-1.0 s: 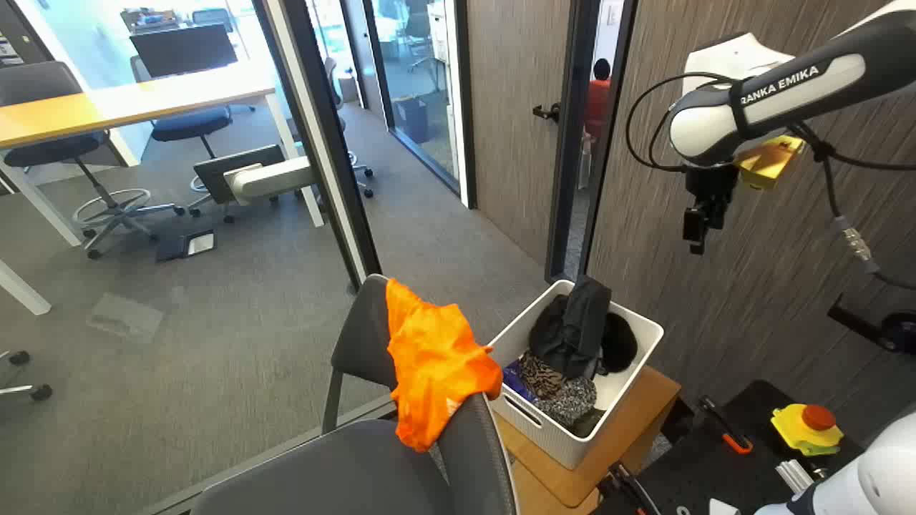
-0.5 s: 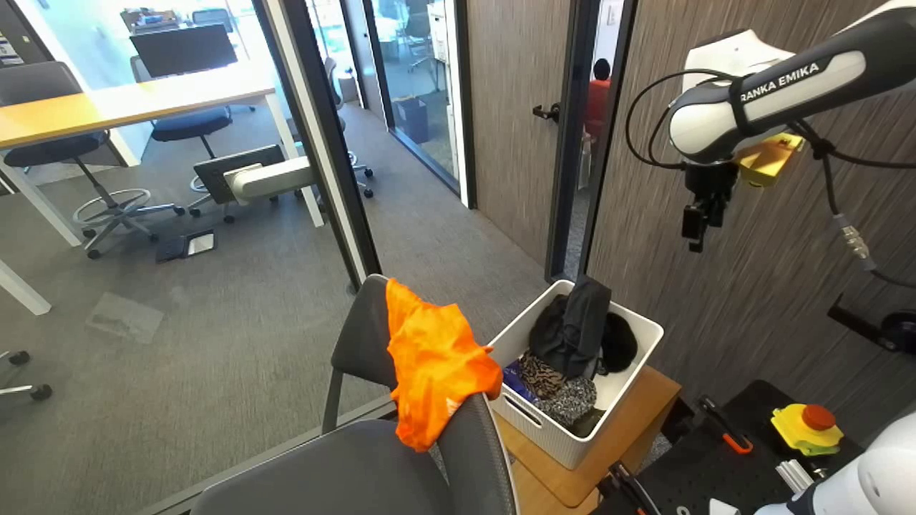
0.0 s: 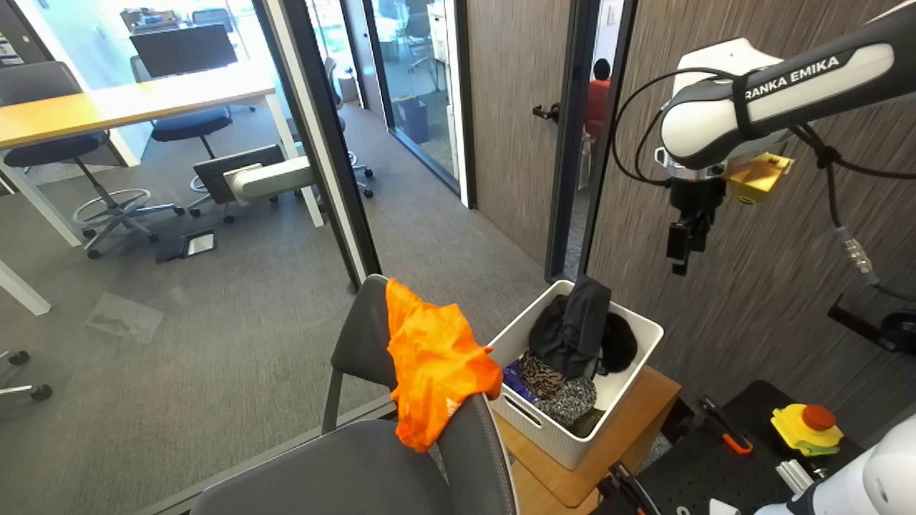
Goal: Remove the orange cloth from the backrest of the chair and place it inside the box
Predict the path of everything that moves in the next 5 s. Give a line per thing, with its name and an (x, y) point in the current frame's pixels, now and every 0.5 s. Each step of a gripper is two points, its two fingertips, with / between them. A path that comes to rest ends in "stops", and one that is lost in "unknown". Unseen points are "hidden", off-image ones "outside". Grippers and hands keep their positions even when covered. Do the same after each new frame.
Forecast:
orange cloth: (435, 363) (435, 363) (435, 363) (435, 363) (435, 363) (435, 363) (432, 360) (427, 357) (436, 340) (461, 303) (532, 239)
gripper: (699, 249)/(682, 272) (638, 263)/(619, 283) (580, 301)/(553, 322) (535, 348)/(502, 380) (505, 354)/(467, 388) (497, 352)/(457, 385) (482, 368)/(462, 385) (474, 363)/(460, 372) (469, 332)/(463, 335) (497, 223)/(493, 224) (556, 158)/(552, 158)

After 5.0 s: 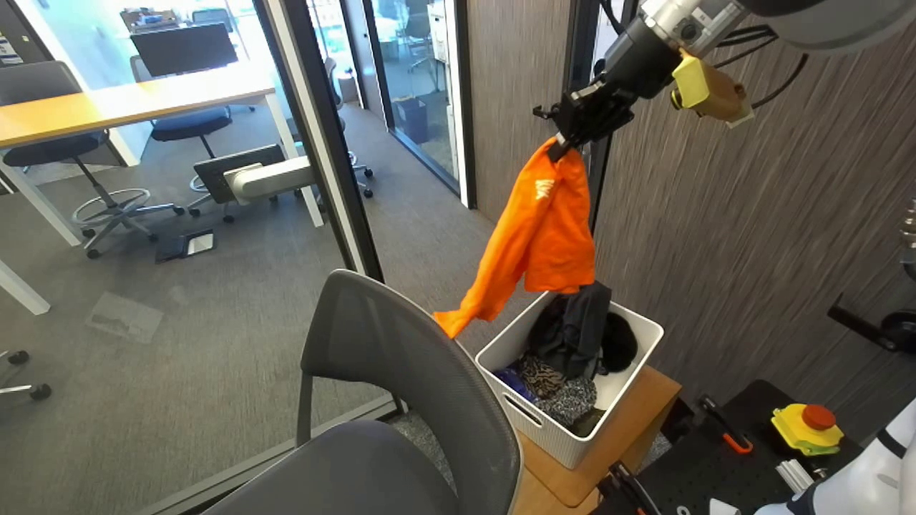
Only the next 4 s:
orange cloth: (532, 239) (583, 251) (589, 331) (589, 372) stops
gripper: (556, 158)/(552, 158) (589, 185)/(585, 185) (616, 259)/(613, 259) (636, 302)/(632, 303) (640, 318)/(637, 319) (664, 301)/(647, 307) (734, 243)/(703, 263) (840, 231)/(825, 266) (907, 241)/(900, 287)

